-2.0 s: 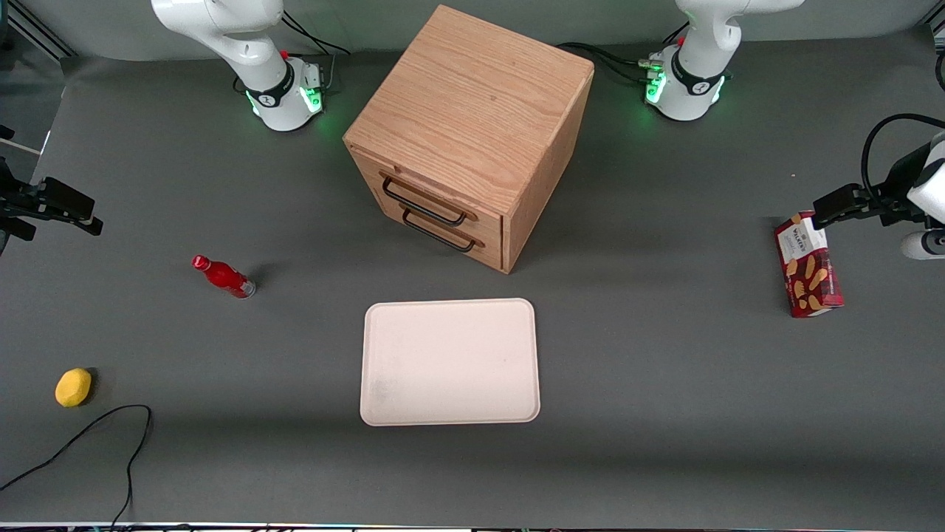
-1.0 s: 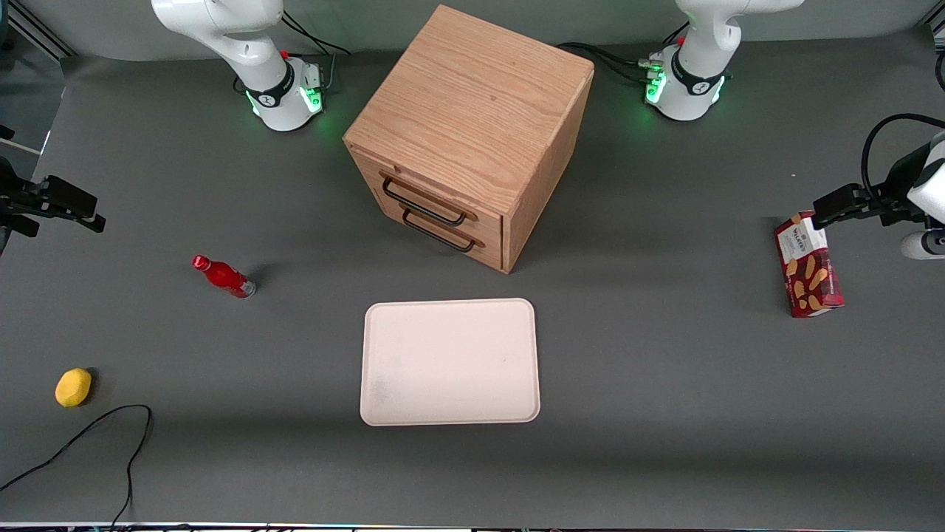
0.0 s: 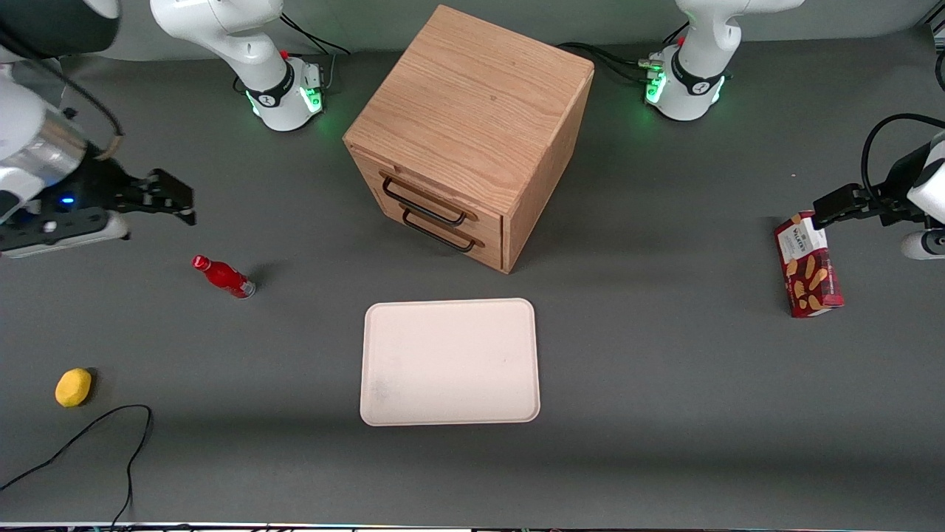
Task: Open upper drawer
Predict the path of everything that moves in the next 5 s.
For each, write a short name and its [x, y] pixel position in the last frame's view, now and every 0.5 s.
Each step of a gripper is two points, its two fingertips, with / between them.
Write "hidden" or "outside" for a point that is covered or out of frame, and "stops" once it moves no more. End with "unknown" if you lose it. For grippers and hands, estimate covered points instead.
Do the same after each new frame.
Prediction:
gripper: [132, 234]/[193, 221] [219, 223]/[277, 200] [310, 185]/[360, 152] [348, 192]/[389, 151] [375, 213]/[411, 172] [374, 230]/[405, 186] [380, 225]/[410, 180] [385, 224]/[410, 176] [387, 228]/[411, 182] [396, 237]/[419, 193] [399, 241]/[422, 198]

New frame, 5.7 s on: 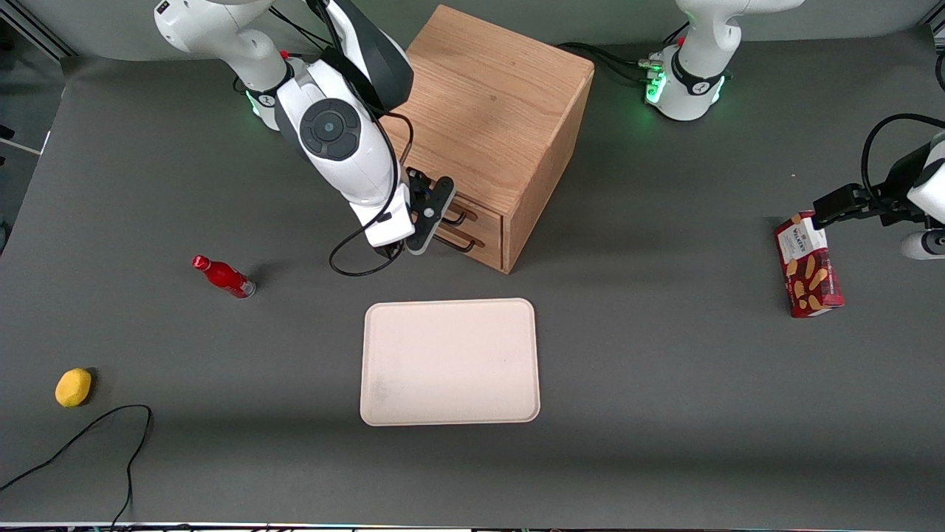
wooden upper drawer with black handle: [459, 148] [458, 149] [457, 151] [456, 153] [452, 159] [448, 166] [444, 172] [440, 180] [436, 187] [432, 193] [428, 200]
gripper: [400, 246]/[422, 205] [401, 250]/[423, 210] [401, 252]/[423, 212] [400, 257]/[422, 216] [393, 263]/[416, 223] [383, 270]/[408, 230] [377, 278]/[402, 238] [376, 288]/[401, 248] [368, 296]/[394, 256] [363, 304]/[391, 264] [355, 314]/[383, 274]

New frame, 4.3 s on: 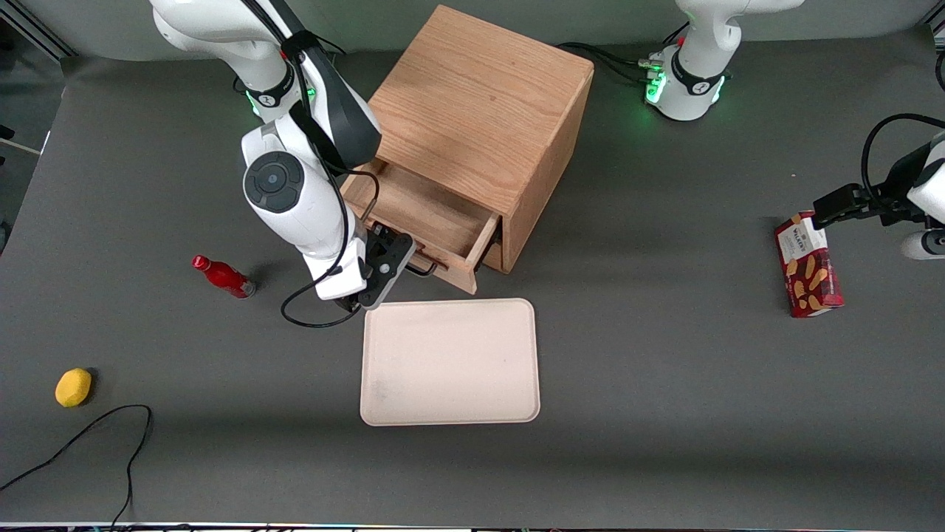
wooden upper drawer with black handle: [434, 189] [430, 197] [425, 204] [422, 210] [419, 214] [417, 217] [415, 219] [411, 227] [407, 234] [403, 241] [399, 247]
gripper: [366, 300]/[392, 260] [360, 310]/[387, 270] [349, 318]/[378, 278] [348, 321]/[377, 280] [347, 327]/[376, 287] [337, 324]/[368, 285] [335, 326]/[365, 287] [330, 337]/[361, 297] [317, 348]/[349, 309] [311, 355]/[344, 315] [306, 362]/[337, 321]

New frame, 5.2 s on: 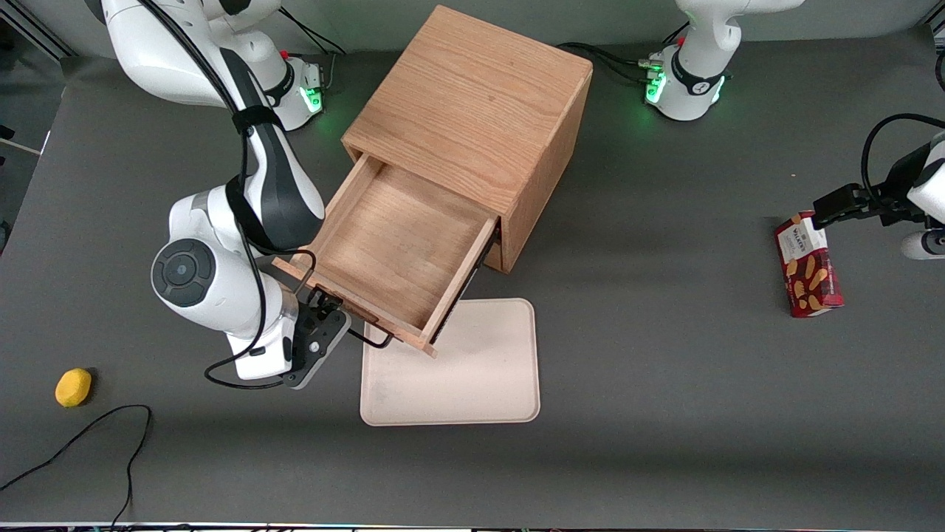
gripper: [304, 363]/[336, 321] [297, 363]/[329, 320] [276, 355]/[312, 310] [228, 336]/[273, 287] [158, 290]/[220, 247] [102, 232]/[167, 206] [56, 214]/[119, 196] [48, 223]/[111, 210] [55, 228]/[115, 223] [41, 228]/[101, 226] [47, 228]/[107, 225]

